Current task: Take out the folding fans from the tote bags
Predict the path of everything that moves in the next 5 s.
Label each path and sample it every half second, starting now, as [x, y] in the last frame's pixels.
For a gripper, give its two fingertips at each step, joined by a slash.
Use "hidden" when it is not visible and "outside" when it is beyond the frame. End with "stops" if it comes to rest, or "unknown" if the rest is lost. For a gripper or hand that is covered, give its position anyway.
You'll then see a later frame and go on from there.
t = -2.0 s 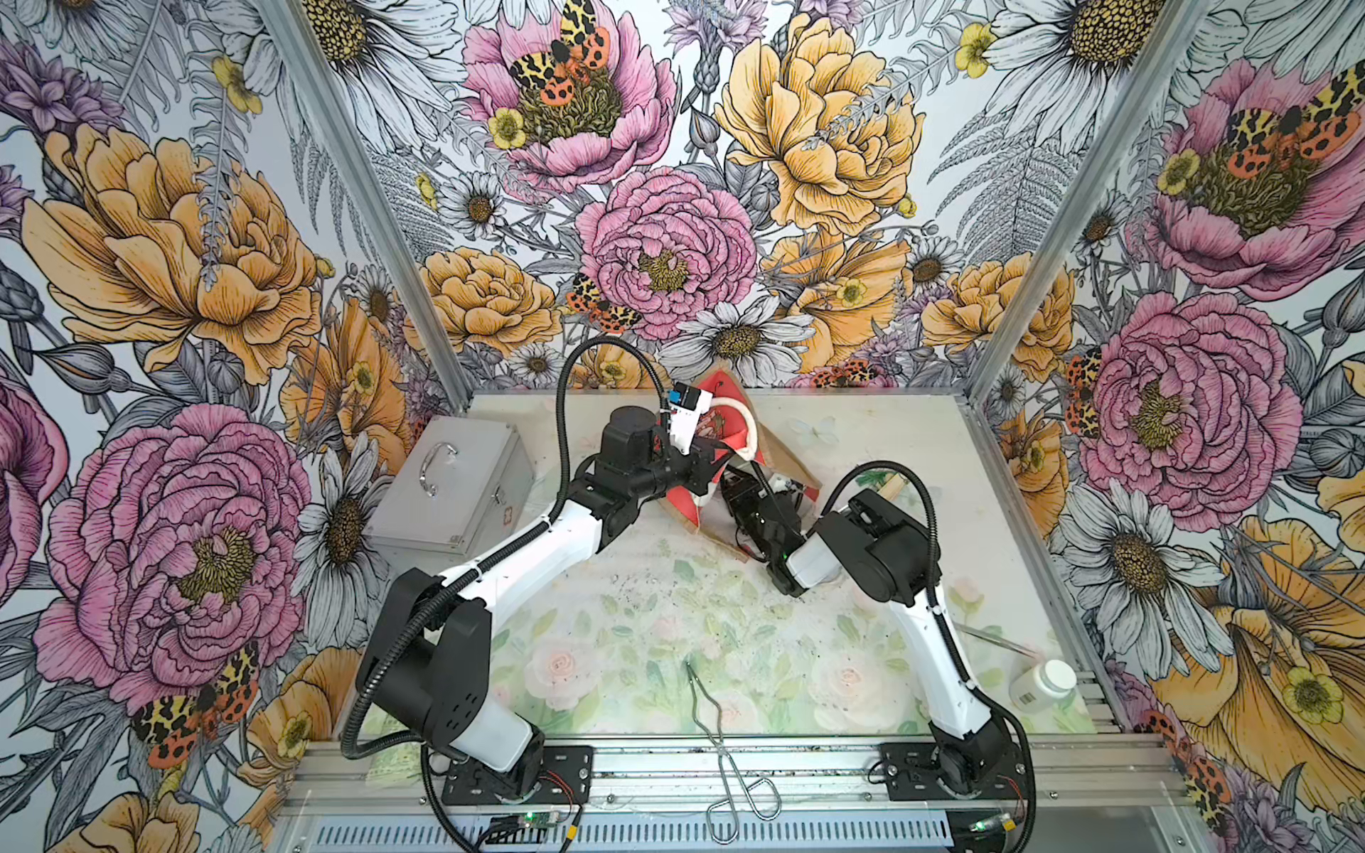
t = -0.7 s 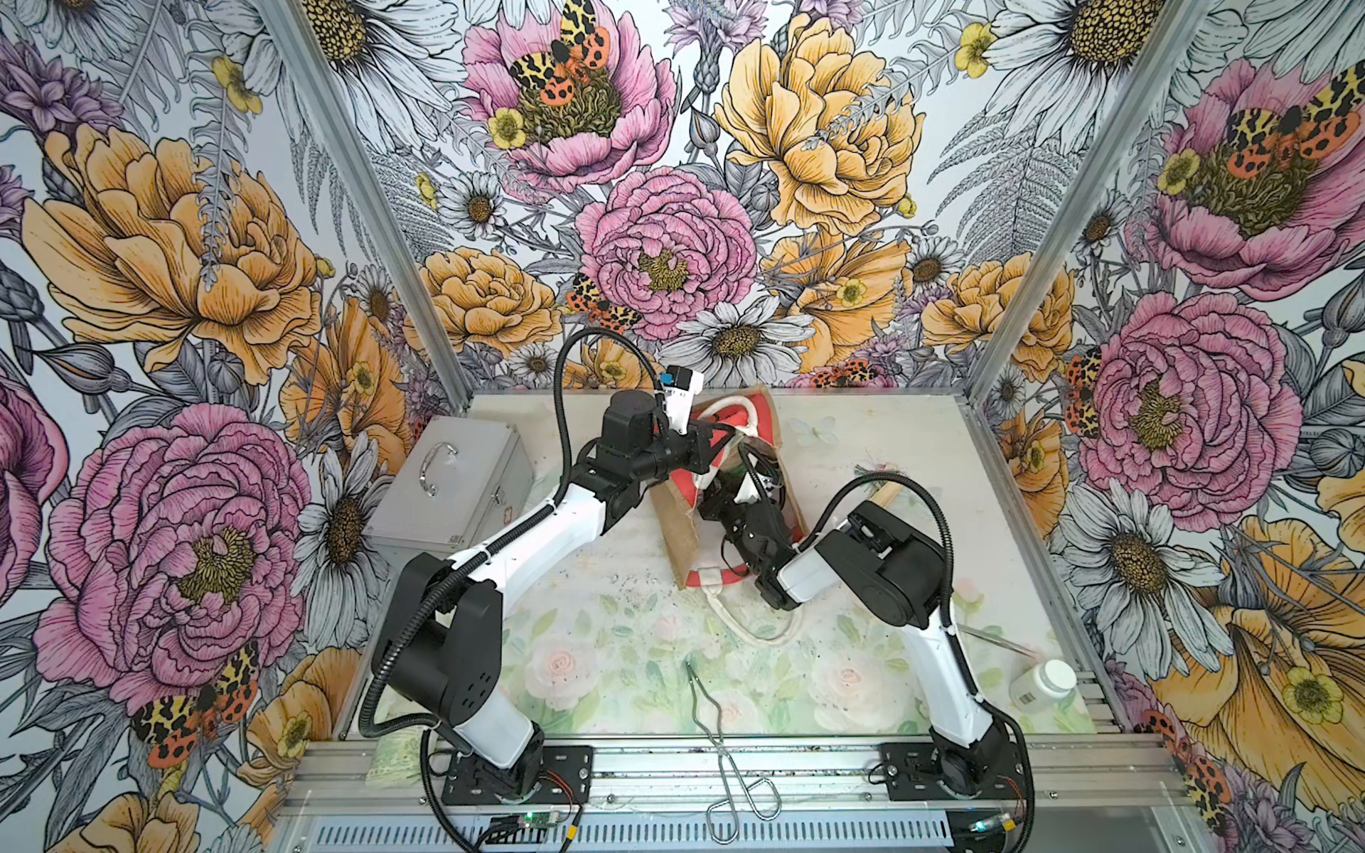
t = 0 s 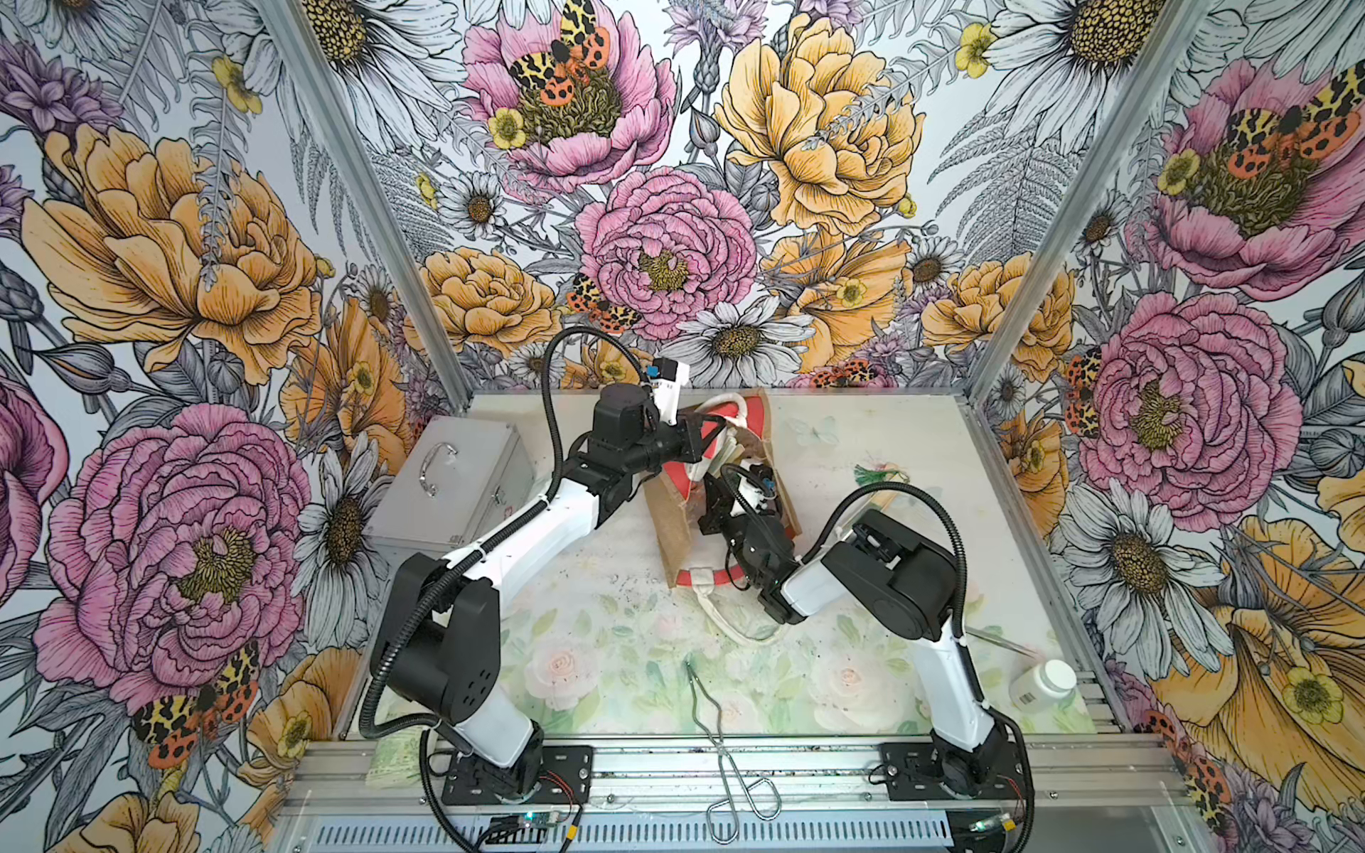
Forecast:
pale folding fan with green tassel: [721, 454] [721, 461] hidden hidden hidden hidden hidden hidden hidden [721, 482] [717, 512]
robot's left gripper: [723, 422]/[724, 422] [711, 416]/[712, 416] [717, 419]/[718, 419] [721, 435]/[722, 435] [722, 436]/[723, 436] [722, 437]/[723, 437] [726, 437]/[727, 437] [740, 449]/[741, 449] [754, 454]/[755, 455] [725, 428]/[726, 429] [694, 408]/[694, 408]
robot's right gripper: [707, 476]/[709, 476] [707, 483]/[708, 483] [707, 479]/[709, 478] [707, 441]/[722, 441] [718, 440]/[724, 440] [728, 471]/[743, 475] [712, 457]/[725, 464] [706, 456]/[718, 464] [707, 461]/[712, 465] [703, 476]/[706, 476] [718, 488]/[722, 487]

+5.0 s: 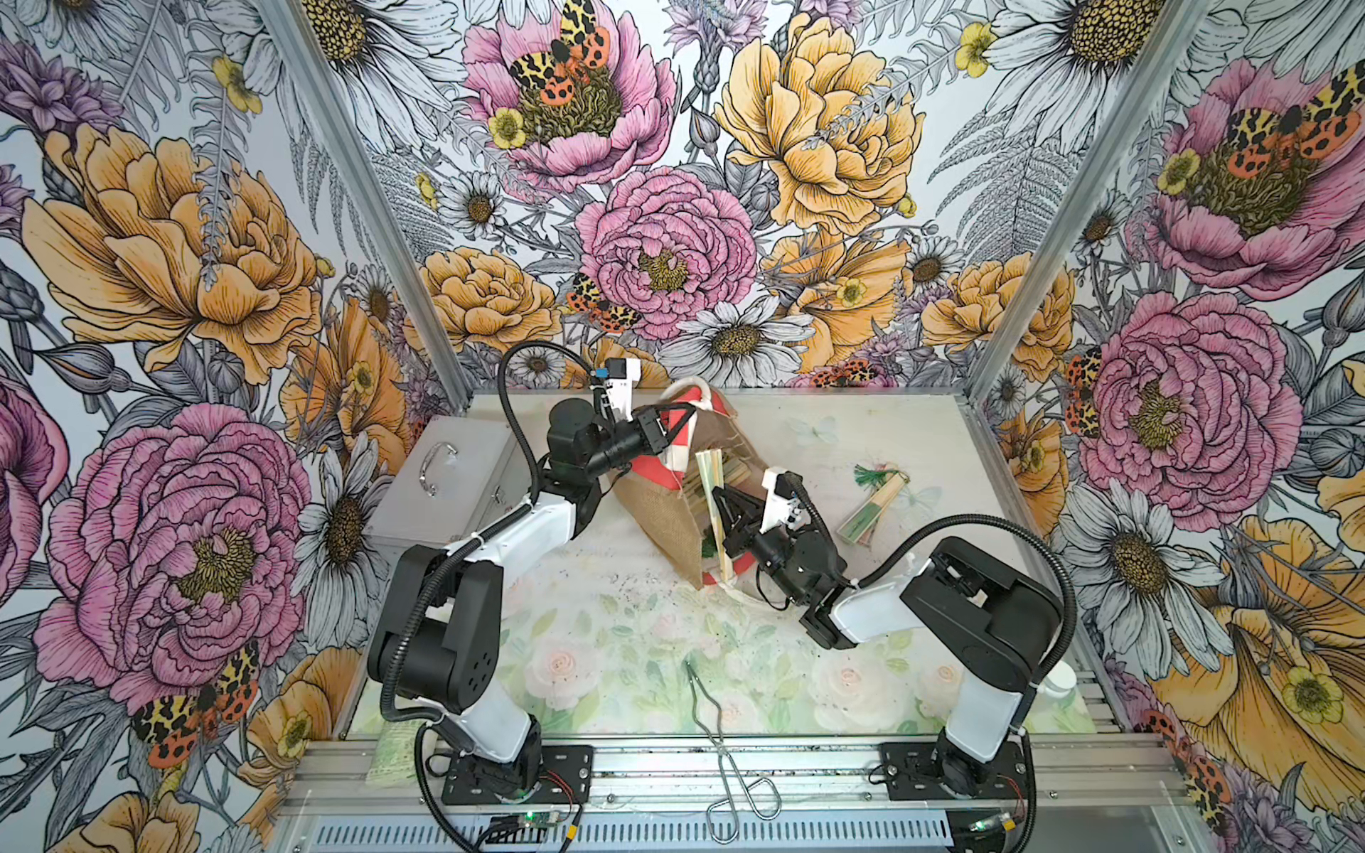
burlap tote bag with red trim: [700, 486] [700, 486] [701, 485] [708, 488] [713, 489] [719, 486] [721, 486] [723, 486] [727, 488] [735, 488] [743, 488]
pale folding fan with green tassel: [717, 512] [811, 484] [883, 487] [886, 515] [872, 527] stops
robot's left gripper: [694, 408]/[694, 408] [684, 413]/[685, 412] [697, 407]/[698, 407] [724, 421]/[725, 422] [734, 435]/[735, 436] [739, 431]/[740, 432] [743, 434]/[744, 434] [745, 430]/[745, 431] [751, 433]/[751, 434] [754, 439]/[754, 440] [758, 445]/[758, 445]
robot's right gripper: [718, 488]/[722, 487] [775, 490]/[779, 488] [931, 454]/[937, 457] [884, 483]/[889, 485] [863, 487]/[887, 494] [800, 508]/[821, 499] [705, 530]/[725, 519] [715, 505]/[730, 509] [708, 499]/[717, 506] [713, 501]/[719, 509] [721, 492]/[725, 500]

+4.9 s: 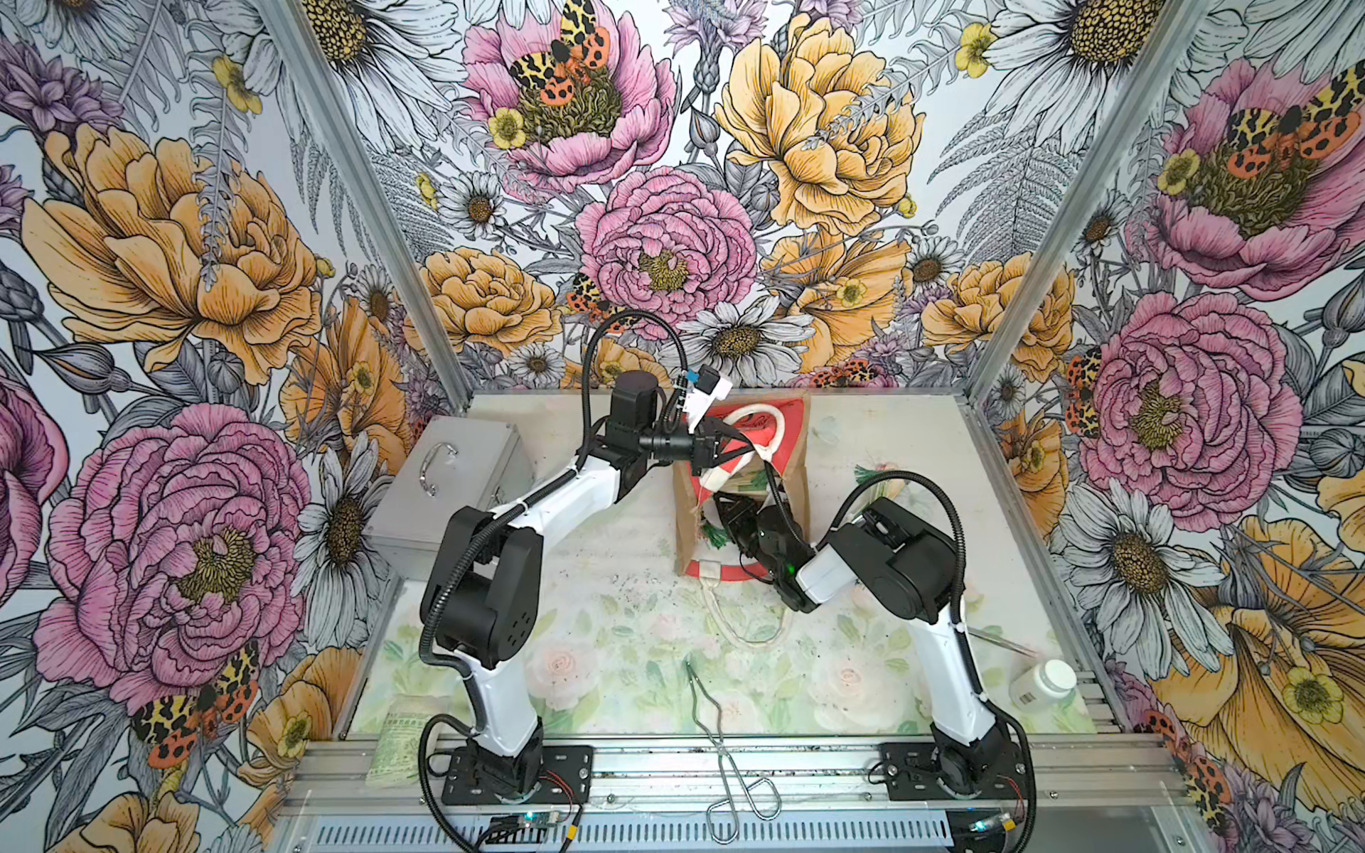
burlap tote bag with red trim: [742, 488] [744, 488] [744, 485] [741, 480] [737, 474] [735, 471] [733, 471] [720, 471] stops
pink folding fan: hidden hidden hidden [736, 486] [736, 491] [729, 497] [718, 504] [754, 494] [859, 475] [896, 495] [885, 516]
robot's left gripper: [757, 443]/[757, 444] [759, 445]/[759, 445] [751, 435]/[752, 436] [737, 418]/[737, 418] [720, 401]/[720, 401] [716, 397]/[716, 397] [714, 395]/[715, 395] [716, 399]/[716, 399] stops
robot's right gripper: [719, 493]/[723, 501] [725, 494]/[726, 498] [723, 492]/[724, 493] [713, 490]/[714, 491] [709, 494]/[711, 494] [713, 513]/[716, 512] [696, 523]/[698, 522] [717, 529]/[719, 527] [839, 484]/[841, 483] [895, 510]/[897, 511] [883, 523]/[885, 524]

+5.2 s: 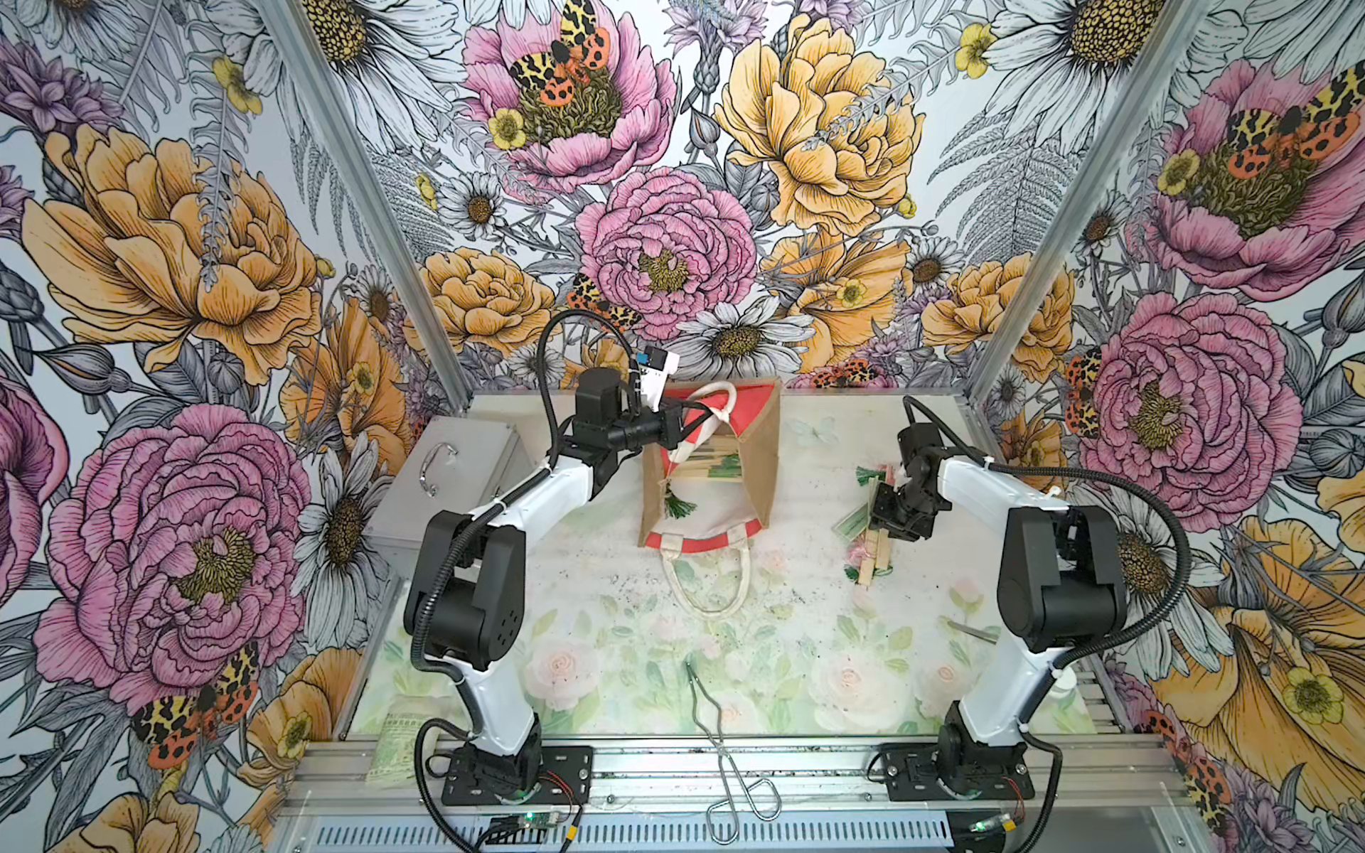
burlap tote bag with red trim: [710, 469] [712, 471] [712, 471] [714, 473] [714, 473] [714, 473] [711, 471] [712, 469] [721, 469] [732, 470] [745, 471]
robot's left gripper: [711, 409]/[712, 409] [720, 411]/[721, 411] [724, 410]/[725, 411] [724, 408]/[725, 408] [723, 412]/[724, 412] [723, 413]/[724, 413] [723, 414]/[724, 414] [725, 416]/[726, 416] [737, 431]/[737, 431] [745, 442]/[745, 442] [750, 445]/[751, 445]
robot's right gripper: [871, 526]/[889, 533] [865, 507]/[882, 515] [765, 516]/[779, 512] [704, 521]/[719, 512] [730, 507]/[743, 495] [730, 500]/[746, 495] [708, 499]/[722, 501] [701, 492]/[711, 500] [706, 470]/[709, 481] [714, 466]/[714, 476] [727, 473]/[729, 486]

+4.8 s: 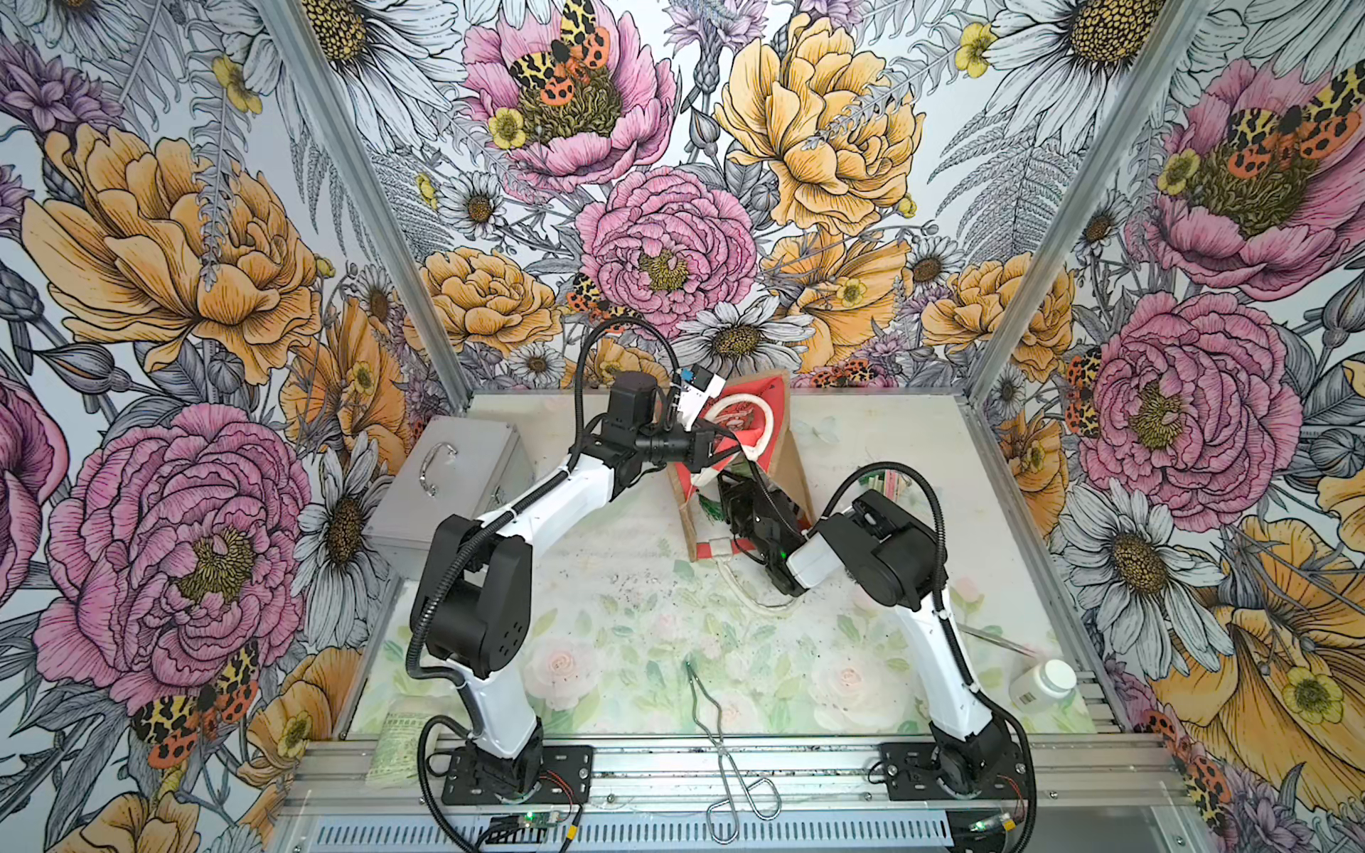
burlap tote bag with red trim: [740, 471] [752, 471] [755, 471] [748, 470] [738, 467] [728, 465] [717, 469] stops
light green folding fan: hidden hidden hidden [725, 469] [719, 468] [707, 480] [695, 544] [753, 498] [839, 474] [892, 499] [892, 521]
robot's left gripper: [745, 443]/[746, 443] [756, 445]/[757, 446] [756, 449]/[756, 450] [734, 410]/[735, 410] [730, 407]/[731, 407] [707, 395]/[708, 394] [706, 396]/[707, 396] [699, 399]/[700, 399] stops
robot's right gripper: [723, 471]/[724, 483] [731, 470]/[732, 484] [735, 466]/[736, 472] [725, 471]/[725, 473] [707, 465]/[708, 467] [687, 490]/[689, 490] [679, 567]/[680, 566] [700, 532]/[702, 530] [836, 484]/[839, 484] [873, 515]/[877, 516] [883, 507]/[901, 512]

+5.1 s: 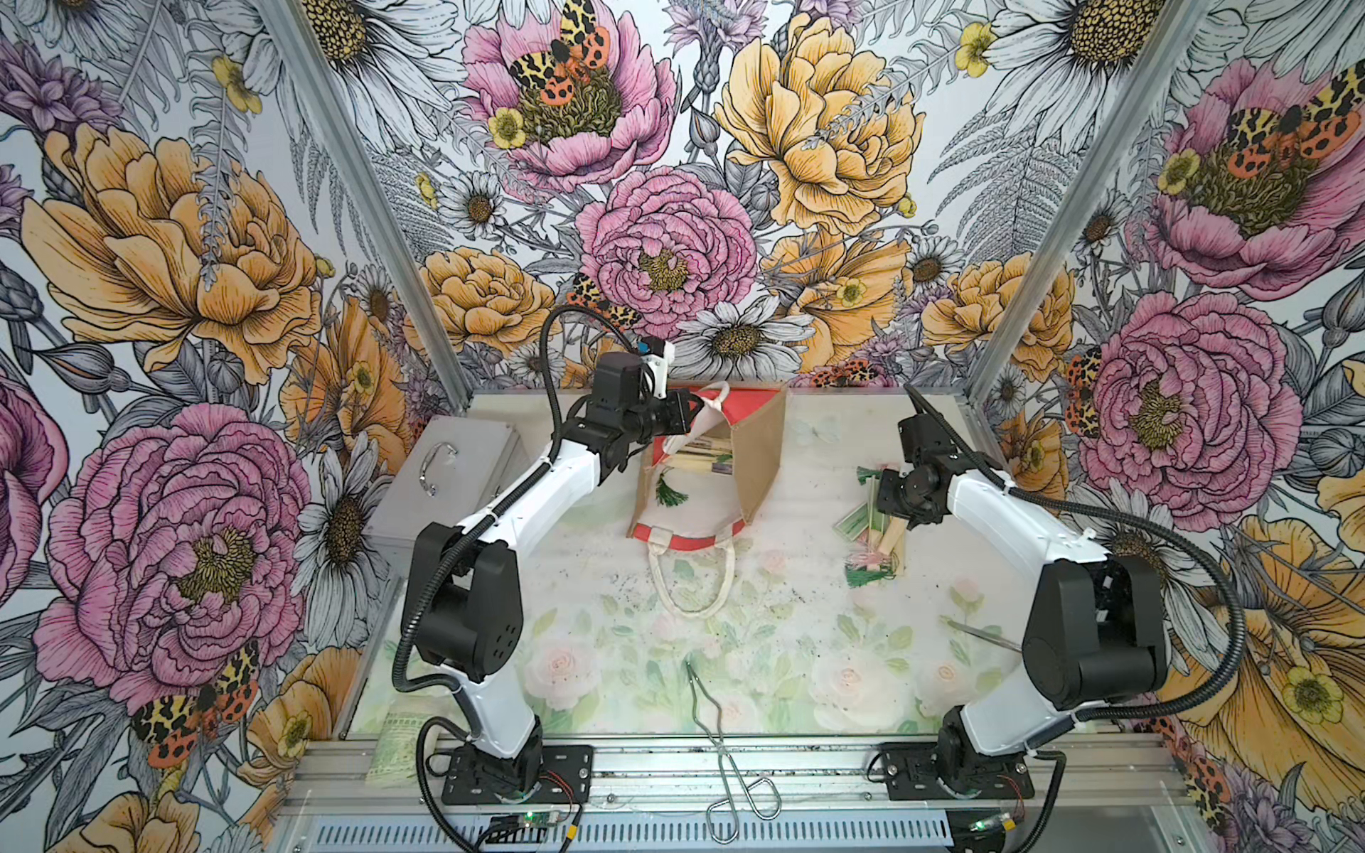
burlap tote bag with red trim: [708, 469] [708, 469] [708, 469] [708, 467] [709, 465] [712, 465] [720, 466] [729, 469] [735, 471] [739, 471] [750, 471]
robot's left gripper: [701, 404]/[702, 404] [697, 403]/[698, 403] [701, 400]/[702, 400] [707, 399]/[708, 399] [709, 400]/[710, 400] [710, 400]/[711, 400] [726, 397]/[727, 397] [734, 425]/[734, 426] [732, 431]/[733, 431] [730, 427]/[731, 427] [742, 444]/[743, 444]
robot's right gripper: [882, 503]/[903, 508] [793, 490]/[808, 484] [692, 523]/[704, 517] [710, 499]/[720, 499] [717, 486]/[725, 487] [699, 507]/[708, 507] [689, 489]/[695, 491] [711, 469]/[715, 475] [713, 464]/[715, 473] stops

